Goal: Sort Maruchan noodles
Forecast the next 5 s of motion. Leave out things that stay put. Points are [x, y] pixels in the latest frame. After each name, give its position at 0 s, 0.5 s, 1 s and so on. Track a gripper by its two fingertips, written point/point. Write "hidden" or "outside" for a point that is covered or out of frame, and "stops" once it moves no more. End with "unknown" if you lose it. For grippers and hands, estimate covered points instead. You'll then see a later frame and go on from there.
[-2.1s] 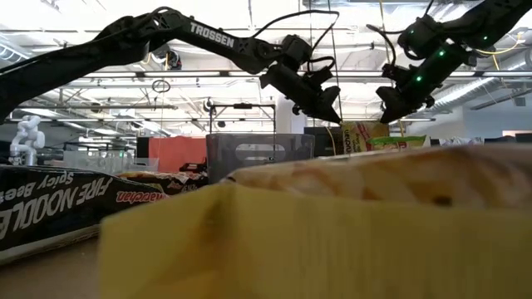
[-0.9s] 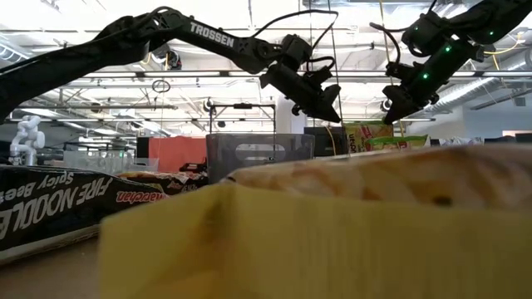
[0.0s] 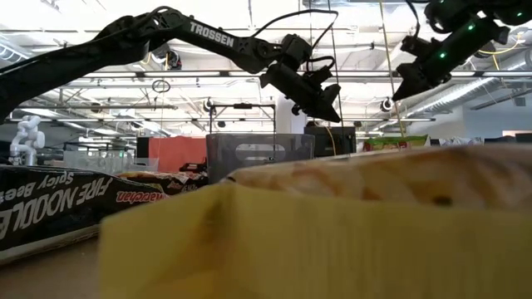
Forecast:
robot's left gripper: [339, 119]/[340, 119] [334, 108]/[334, 108] [309, 92]/[310, 92] [287, 67]/[287, 67] [261, 46]/[262, 46] [241, 24]/[241, 24] [229, 31]/[229, 30] [216, 24]/[216, 24] [200, 13]/[200, 13] [192, 20]/[192, 20] [192, 21]/[192, 20]
robot's right gripper: [393, 100]/[396, 99] [396, 92]/[399, 92] [392, 76]/[395, 76] [393, 58]/[395, 59] [378, 32]/[379, 34] [347, 44]/[348, 47] [307, 57]/[308, 59] [279, 82]/[280, 83] [277, 114]/[278, 114] [278, 136]/[278, 135] [268, 131]/[269, 132]

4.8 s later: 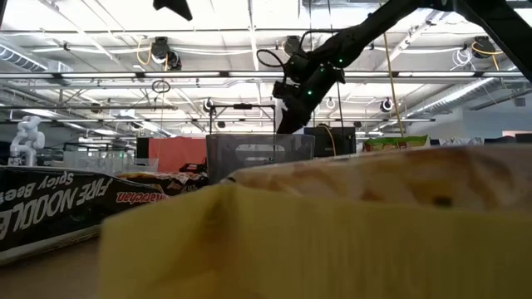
robot's left gripper: [192, 21]/[192, 20] [192, 21]/[192, 20] [192, 21]/[192, 20] [192, 21]/[192, 21] [192, 21]/[192, 21] [189, 22]/[189, 22] [188, 22]/[188, 22] [188, 22]/[188, 22] [186, 23]/[186, 23] [187, 25]/[187, 24] [209, 60]/[210, 60]
robot's right gripper: [275, 139]/[276, 140] [270, 134]/[272, 136] [273, 140]/[275, 141] [290, 163]/[288, 161] [281, 171]/[278, 168] [279, 181]/[276, 177] [274, 175]/[274, 175] [263, 160]/[262, 159] [251, 145]/[250, 144] [258, 107]/[258, 106] [295, 23]/[295, 23]

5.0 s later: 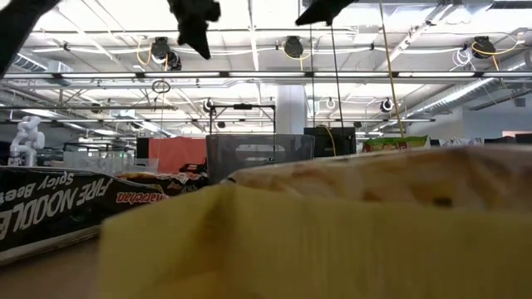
robot's left gripper: [209, 60]/[210, 60] [230, 106]/[230, 106] [251, 122]/[251, 122] [249, 136]/[249, 136] [250, 141]/[250, 141] [254, 146]/[255, 146] [258, 160]/[260, 159] [251, 170]/[253, 169] [253, 174]/[254, 174] [258, 178]/[259, 178] [259, 176]/[260, 177]
robot's right gripper: [295, 23]/[295, 23] outside outside outside stops

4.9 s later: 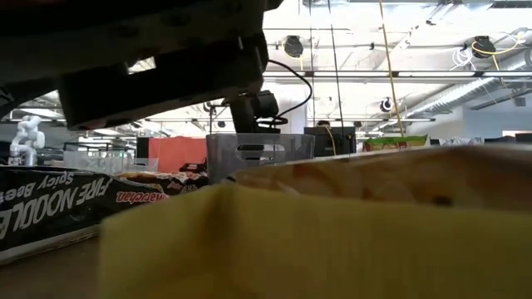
pinkish noodle packet: hidden hidden hidden hidden hidden [278, 157] [278, 142] hidden hidden hidden hidden
robot's left gripper: [257, 177]/[258, 178] [260, 180]/[261, 181] [262, 181]/[262, 181] [266, 166]/[266, 167] [269, 148]/[269, 148] [276, 147]/[276, 147] [276, 129]/[276, 129] [278, 121]/[278, 121] [272, 113]/[272, 113] [239, 98]/[239, 98] [215, 89]/[215, 89]
robot's right gripper: outside outside outside outside outside outside outside outside [322, 27]/[322, 26] [277, 30]/[277, 30] [263, 99]/[263, 99]

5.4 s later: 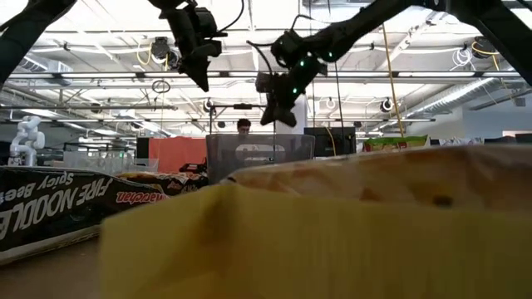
robot's right gripper: [261, 124]/[261, 124] [263, 139]/[263, 139] [268, 133]/[268, 133] [276, 133]/[276, 133] [273, 140]/[274, 139] [270, 137]/[272, 138] [279, 159]/[282, 160] [286, 169]/[288, 169] [284, 182]/[286, 183] [284, 182]/[285, 182] [283, 177]/[283, 177]

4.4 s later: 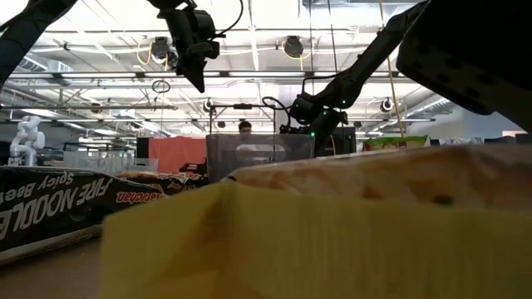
robot's right gripper: [283, 181]/[284, 182] [284, 181]/[284, 181] [284, 159]/[284, 159] [288, 142]/[288, 142] [298, 123]/[298, 123] [299, 136]/[300, 136] [299, 153]/[299, 152] [309, 165]/[308, 164] [307, 165]/[305, 163] [303, 171]/[301, 168] [299, 170]/[297, 168]

